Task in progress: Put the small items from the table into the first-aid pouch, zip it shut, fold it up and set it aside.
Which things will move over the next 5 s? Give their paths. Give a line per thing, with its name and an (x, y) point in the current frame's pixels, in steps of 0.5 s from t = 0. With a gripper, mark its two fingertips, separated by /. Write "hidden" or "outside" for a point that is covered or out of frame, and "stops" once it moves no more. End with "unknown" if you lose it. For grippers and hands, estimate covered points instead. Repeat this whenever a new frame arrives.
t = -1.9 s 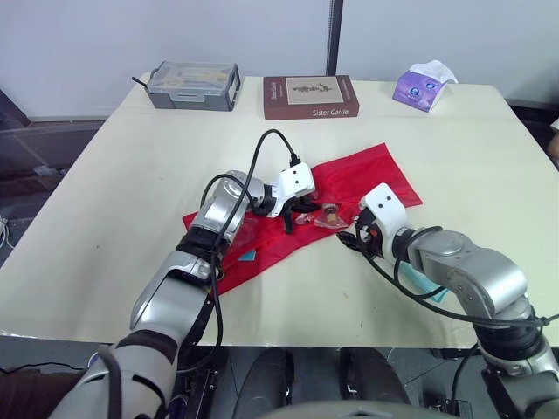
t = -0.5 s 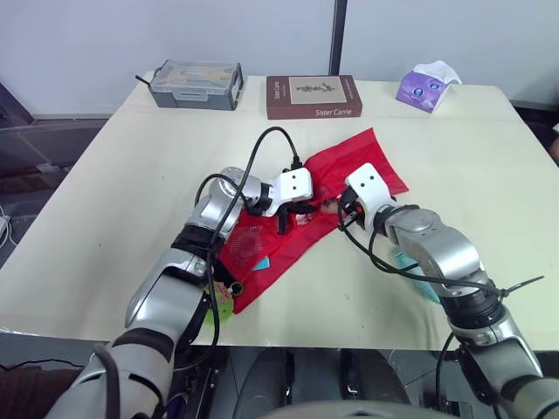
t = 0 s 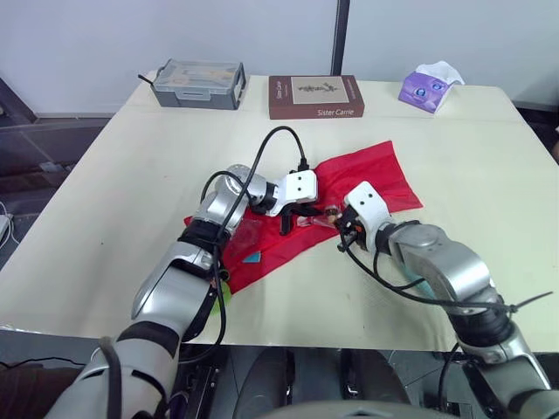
red first-aid pouch: (301, 215) (299, 212) (297, 209) (296, 208) (294, 208) (290, 207) (286, 208) (282, 208) (276, 206) stops
small bottle in clear bag: (327, 216) (318, 219) (310, 222) (304, 222) (305, 218) (301, 204) (301, 202) (301, 200) (288, 200) (280, 200) (283, 201)
green donut zipper charm: (213, 295) hidden hidden hidden (168, 255) (166, 258) (169, 258) (171, 258) hidden hidden (144, 234)
left gripper: (322, 211)/(322, 214) (313, 211)/(313, 214) (303, 211)/(303, 213) (298, 208)/(298, 210) (300, 207)/(300, 210) (298, 210)/(298, 212) (293, 211)/(293, 213) (288, 212)/(288, 215) (276, 193)/(277, 207) (265, 189)/(269, 213) (258, 215)/(269, 242)
right gripper: (336, 219)/(335, 223) (329, 222)/(327, 226) (321, 226)/(319, 229) (312, 229)/(310, 232) (306, 224)/(304, 229) (310, 211)/(306, 217) (329, 207)/(318, 226) (348, 204)/(330, 235) (404, 219)/(382, 258) (462, 226)/(436, 270) (509, 213)/(482, 261)

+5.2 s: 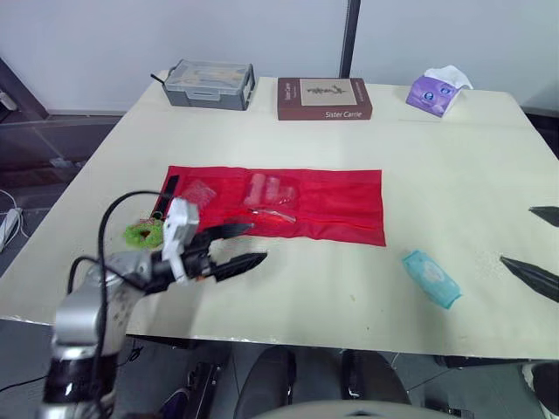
red first-aid pouch: (273, 203) (273, 203) (273, 203) (273, 203) (271, 203) (286, 209) (296, 211) (296, 210) (298, 212) (299, 213) (300, 217)
light blue wipes packet: (431, 278) (431, 278) (431, 278) (431, 278) (431, 278) (431, 278) (432, 277) (429, 269) (409, 249) (389, 230) (375, 216)
green donut zipper charm: (144, 234) (144, 234) (143, 234) (143, 234) (143, 234) (152, 233) (158, 233) (159, 234) (161, 236) (162, 237) (163, 240)
left gripper: (255, 225)/(268, 254) (283, 207)/(296, 237) (311, 189)/(323, 220) (335, 194)/(341, 224) (331, 201)/(335, 220) (348, 212)/(350, 223) (360, 218)/(361, 222) (363, 214)/(363, 217) (366, 217)/(366, 221) (369, 221)/(369, 224) (372, 225)/(372, 228)
right gripper: (528, 209)/(500, 258) (517, 208)/(492, 259) (505, 208)/(485, 260) (502, 218)/(480, 271) (501, 221)/(476, 271) (487, 243)/(457, 279) (467, 263)/(439, 285) (438, 273)/(423, 283) (413, 256)/(402, 264) (388, 238)/(381, 244) (370, 229)/(366, 233)

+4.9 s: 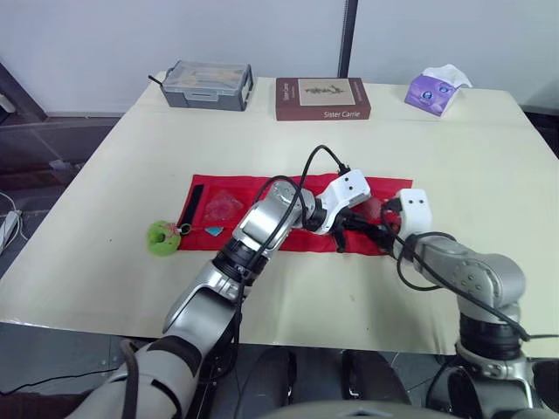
red first-aid pouch: (300, 215) (299, 226) (305, 228) (312, 228) (325, 236) (328, 237) (326, 236) (344, 230) (397, 222) (403, 222) (402, 223)
small bottle in clear bag: hidden hidden hidden hidden (338, 234) (341, 234) (339, 234) (357, 227) (408, 219) (410, 221) (405, 223)
light blue wipes packet: (373, 214) (385, 225) (395, 222) (404, 216) (413, 228) (416, 229) (414, 228) (425, 216) (465, 208) (467, 215) (462, 220)
green donut zipper charm: (163, 238) (161, 248) (167, 248) (176, 246) hidden hidden (188, 251) (211, 251) (265, 247) (271, 239) (269, 235)
left gripper: (371, 223)/(371, 227) (373, 229)/(373, 233) (381, 231)/(381, 234) (390, 231)/(390, 235) (344, 204)/(349, 233) (280, 223)/(283, 262) (253, 234)/(252, 279) (276, 221)/(276, 269) (288, 215)/(293, 257) (254, 203)/(266, 227) (249, 199)/(258, 208)
right gripper: (368, 224)/(364, 229) (378, 248)/(375, 251) (401, 251)/(388, 260) (426, 249)/(401, 264) (483, 251)/(448, 259) (451, 250)/(436, 255) (427, 247)/(426, 249) (450, 230)/(449, 233) (504, 221)/(503, 225) (504, 210)/(485, 228) (467, 195)/(438, 234)

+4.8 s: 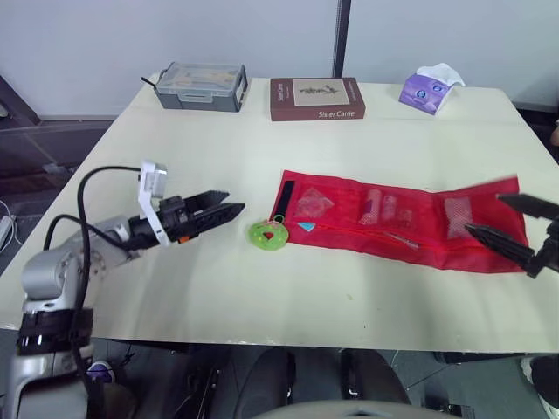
red first-aid pouch: (400, 222) (405, 224) (408, 224) stops
small bottle in clear bag: (404, 223) (407, 223) (411, 225) (411, 225) (415, 227) (416, 227) (416, 227) hidden (417, 225) stops
light blue wipes packet: (459, 218) (466, 223) (470, 227) (472, 228) stops
green donut zipper charm: (268, 235) (270, 235) (273, 234) (273, 234) (276, 233) (278, 234) (279, 231) (288, 229) (295, 227) (293, 230) (290, 233)
left gripper: (230, 194)/(245, 205) (277, 208)/(276, 211) (287, 200)/(273, 211) (295, 193)/(282, 211) (306, 181)/(289, 197) (313, 176)/(293, 194) (307, 192)/(300, 199) (307, 195)/(305, 199) stops
right gripper: (497, 196)/(465, 226) (421, 192)/(399, 245) (418, 198)/(395, 252) (416, 205)/(393, 259) (419, 206)/(392, 257) (422, 210)/(394, 259) (416, 213)/(389, 264) (373, 223)/(347, 261) (334, 225)/(309, 250) (315, 226)/(297, 236) (295, 234)/(293, 238)

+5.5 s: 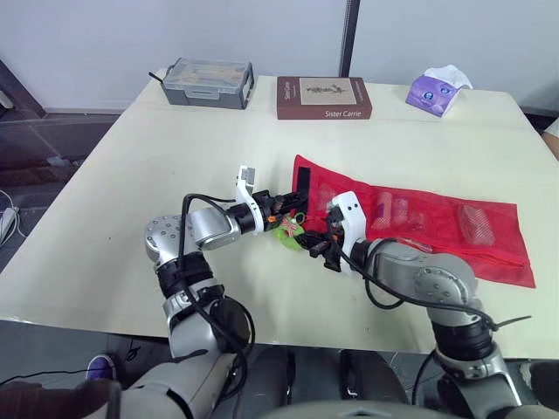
red first-aid pouch: (411, 223) (390, 220) (366, 217) (347, 218) (337, 220) (338, 221) (335, 220) (331, 219) (330, 218) (346, 218) (358, 219)
small bottle in clear bag: (416, 225) (403, 220) (384, 215) (359, 217) (350, 217) (352, 217) (349, 217) (345, 217) (344, 214) (355, 212) (371, 213)
light blue wipes packet: (475, 225) (460, 219) (441, 213) (422, 213) (412, 215) (414, 215) (411, 214) (405, 212) (403, 207) (410, 197) (422, 189)
green donut zipper charm: (291, 232) (376, 242) (466, 249) (508, 250) (490, 259) (485, 256) (480, 253) (474, 249) (471, 241) (480, 212) (467, 195)
left gripper: (307, 197)/(306, 201) (286, 207)/(284, 211) (261, 215)/(259, 219) (233, 216)/(231, 219) (227, 209)/(226, 219) (276, 209)/(279, 244) (296, 210)/(302, 255) (298, 212)/(304, 256) (301, 208)/(307, 253) (301, 202)/(307, 247) (292, 207)/(300, 248)
right gripper: (296, 235)/(294, 238) (389, 240)/(388, 244) (481, 245)/(480, 249) (524, 247)/(521, 252) (501, 254)/(494, 261) (449, 268)/(446, 273) (431, 260)/(432, 271) (435, 236)/(440, 261) (427, 223)/(431, 243) (437, 213)/(436, 218) (441, 205)/(436, 216)

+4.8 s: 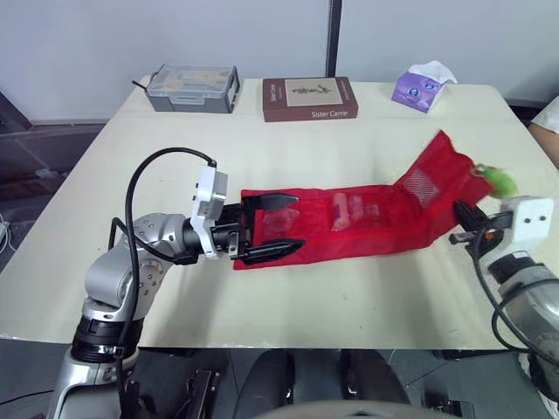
red first-aid pouch: (367, 218) (345, 220) (323, 223) (316, 223) (322, 222) (328, 221) (323, 214) (321, 212) (318, 209) (317, 210) (324, 217)
green donut zipper charm: (498, 182) (420, 216) (341, 250) (311, 264) (315, 262) (320, 260) (314, 249) (298, 253) (282, 256) (271, 264) (278, 279)
left gripper: (299, 199)/(306, 242) (281, 219)/(291, 257) (264, 239)/(276, 272) (250, 258)/(256, 275) (253, 254)/(248, 266) (271, 229)/(259, 253) (273, 222)/(272, 226) (285, 216)/(283, 220) (296, 210)/(295, 214) (308, 212)/(307, 215) (324, 238)/(323, 241)
right gripper: (456, 202)/(454, 206) (418, 210)/(409, 232) (380, 219)/(365, 258) (384, 213)/(373, 265) (396, 203)/(393, 263) (387, 200)/(383, 259) (397, 184)/(380, 234) (375, 198)/(364, 231) (353, 212)/(347, 229) (335, 223)/(334, 227) (338, 226)/(337, 230)

